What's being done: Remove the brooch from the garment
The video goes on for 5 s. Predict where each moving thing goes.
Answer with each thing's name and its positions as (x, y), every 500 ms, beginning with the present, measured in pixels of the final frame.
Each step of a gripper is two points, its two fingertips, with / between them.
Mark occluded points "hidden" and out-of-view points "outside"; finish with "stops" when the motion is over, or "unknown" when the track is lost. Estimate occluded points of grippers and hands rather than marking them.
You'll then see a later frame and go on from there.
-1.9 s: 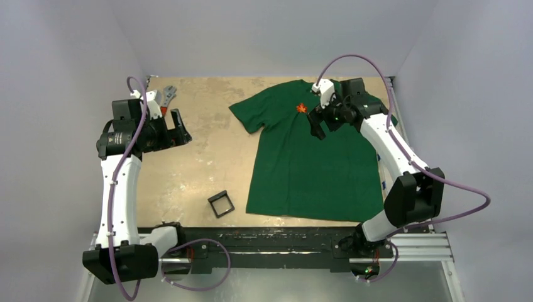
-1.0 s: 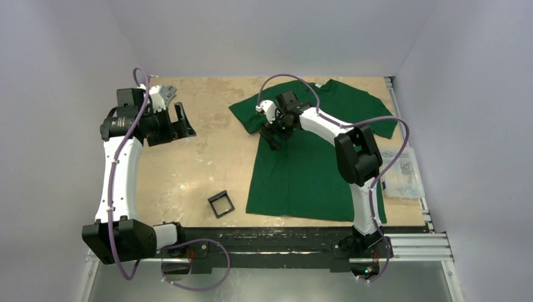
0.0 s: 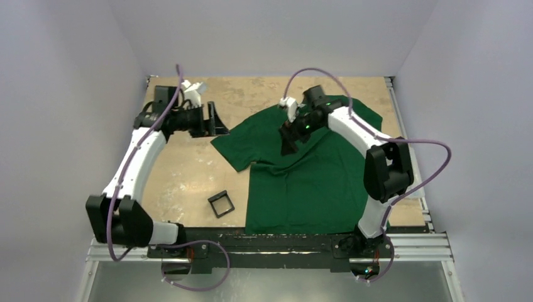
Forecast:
robot's left gripper: (217, 134)/(229, 132) (260, 135)/(264, 134) (257, 151)/(261, 151) (246, 167)/(249, 167) (244, 133)/(251, 133) (235, 132)/(242, 132) (237, 133)/(245, 133) stops
robot's right gripper: (282, 154)/(292, 142) (296, 143)/(309, 136) (302, 154)/(315, 147) (309, 172)/(321, 164) (291, 131)/(301, 125) (284, 137)/(294, 132) (284, 137)/(292, 134) (284, 136)/(290, 135) (283, 136)/(286, 135) (280, 133)/(282, 133) (281, 135)/(281, 135)

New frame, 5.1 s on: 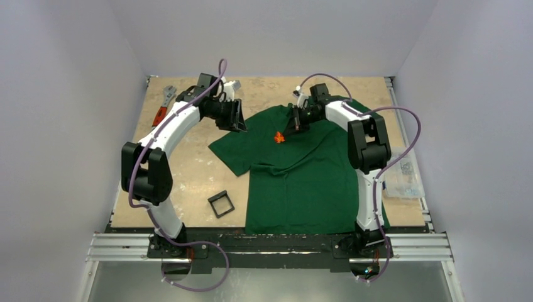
orange leaf brooch: (280, 138) (291, 138) (282, 138) (284, 138) (285, 138) (284, 138) (283, 137) (280, 135) (278, 136) (277, 135) hidden
robot's left gripper: (240, 130)/(247, 131) (266, 134)/(272, 136) (266, 136)/(271, 137) (254, 140)/(259, 139) (271, 135)/(274, 134) (280, 137)/(281, 137) (278, 141)/(282, 141) (273, 140)/(278, 139) (270, 139)/(277, 138) (266, 136)/(274, 135) (264, 134)/(271, 132)
robot's right gripper: (284, 135)/(284, 135) (295, 135)/(295, 135) (285, 135)/(286, 135) (270, 139)/(274, 140) (294, 129)/(297, 130) (294, 138)/(295, 138) (286, 139)/(287, 139) (279, 136)/(283, 137) (276, 133)/(280, 135) (271, 131)/(277, 135) (265, 130)/(271, 136)

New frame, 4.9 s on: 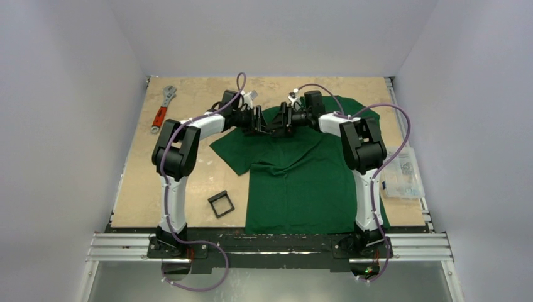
orange leaf brooch: hidden hidden (275, 133) (275, 132) (275, 132) (276, 132) (279, 132) (284, 132) (289, 136) (286, 141) (286, 143)
robot's left gripper: (264, 134)/(271, 132) (268, 132)/(272, 131) (265, 132)/(270, 131) (263, 117)/(268, 117) (270, 126)/(275, 126) (274, 131)/(275, 131) (279, 127)/(279, 128) (280, 130)/(281, 131) (287, 133)/(287, 134) (285, 138)/(285, 139) (286, 140)/(286, 140)
robot's right gripper: (265, 129)/(271, 136) (264, 130)/(270, 136) (271, 128)/(277, 137) (281, 122)/(289, 127) (284, 127)/(293, 131) (286, 129)/(294, 133) (295, 130)/(302, 128) (296, 139)/(299, 134) (292, 144)/(292, 139) stops

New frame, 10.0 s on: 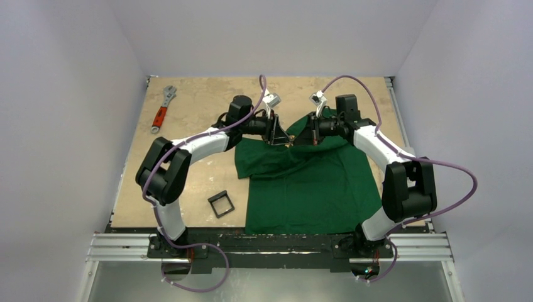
orange leaf brooch: (290, 141) (289, 143) (289, 143) (290, 143) (290, 143) (291, 142) (290, 141) (287, 140) (288, 135) (287, 131) (287, 127)
robot's left gripper: (289, 138)/(292, 140) (287, 136)/(290, 139) (289, 138)/(291, 141) (290, 139)/(292, 143) (291, 141)/(292, 142) (290, 141)/(293, 144) (283, 137)/(288, 143) (277, 139)/(283, 147) (274, 140)/(281, 149) (278, 147)/(281, 151) (282, 148)/(282, 148)
robot's right gripper: (293, 142)/(294, 142) (293, 143)/(293, 143) (293, 143)/(293, 143) (293, 143)/(293, 143) (293, 144)/(293, 144) (294, 145)/(294, 145) (296, 141)/(296, 141) (293, 141)/(293, 141) (295, 136)/(295, 136) (293, 134)/(293, 134) (291, 131)/(292, 131)

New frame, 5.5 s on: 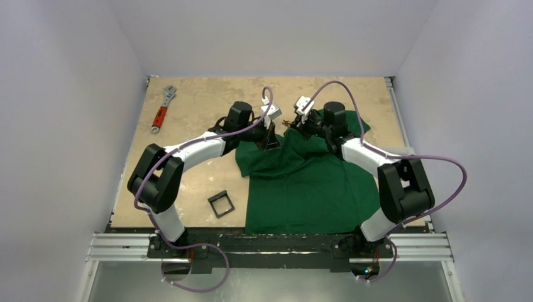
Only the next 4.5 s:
orange leaf brooch: (286, 123) (292, 115) (301, 103) (310, 119) (302, 136) (301, 137) (297, 149) (297, 150) stops
robot's left gripper: (282, 145)/(282, 145) (282, 147)/(282, 147) (266, 127)/(273, 138) (250, 125)/(259, 136) (249, 133)/(258, 144) (267, 137)/(277, 152) (283, 146)/(291, 156) (292, 149)/(298, 157) (295, 149)/(300, 155) (296, 151)/(299, 154)
robot's right gripper: (292, 124)/(292, 124) (295, 119)/(295, 118) (307, 104)/(307, 104) (313, 126)/(313, 126) (305, 138)/(305, 138) (307, 139)/(307, 139) (301, 151)/(301, 151) (300, 154)/(300, 154) stops

